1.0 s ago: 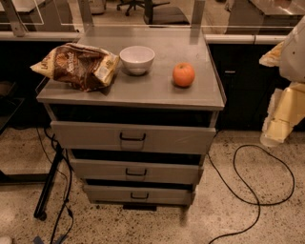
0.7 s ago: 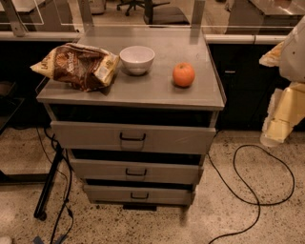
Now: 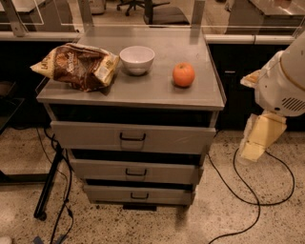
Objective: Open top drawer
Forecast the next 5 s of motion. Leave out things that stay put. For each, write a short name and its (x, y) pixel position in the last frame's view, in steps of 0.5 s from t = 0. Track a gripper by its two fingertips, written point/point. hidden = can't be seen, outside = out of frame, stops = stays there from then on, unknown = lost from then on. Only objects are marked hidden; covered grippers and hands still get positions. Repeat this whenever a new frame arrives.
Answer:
robot gripper: (244, 161)/(242, 82) (233, 169)/(231, 93) (222, 174)/(221, 102) (211, 179)/(212, 110) (201, 183)/(203, 118) (187, 183)/(191, 122) (177, 185)/(185, 128) (173, 184)/(184, 131) (173, 182)/(184, 131) (169, 178)/(181, 129) (162, 172)/(174, 126)

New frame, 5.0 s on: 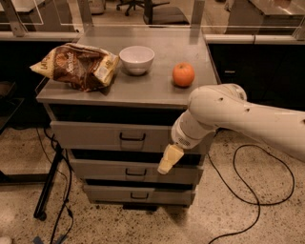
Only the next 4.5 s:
grey top drawer: (133, 129) (133, 129) (133, 129) (133, 130) (132, 134) (132, 136) (132, 140) (129, 154) (129, 154) (128, 161)
robot gripper: (162, 172)/(174, 126) (159, 170)/(171, 125) (157, 167)/(169, 124) (156, 168)/(168, 125) (156, 176)/(167, 131) (157, 178)/(168, 132) (161, 183)/(172, 137) (170, 201)/(182, 153) (175, 209)/(186, 157) (178, 216)/(190, 164)

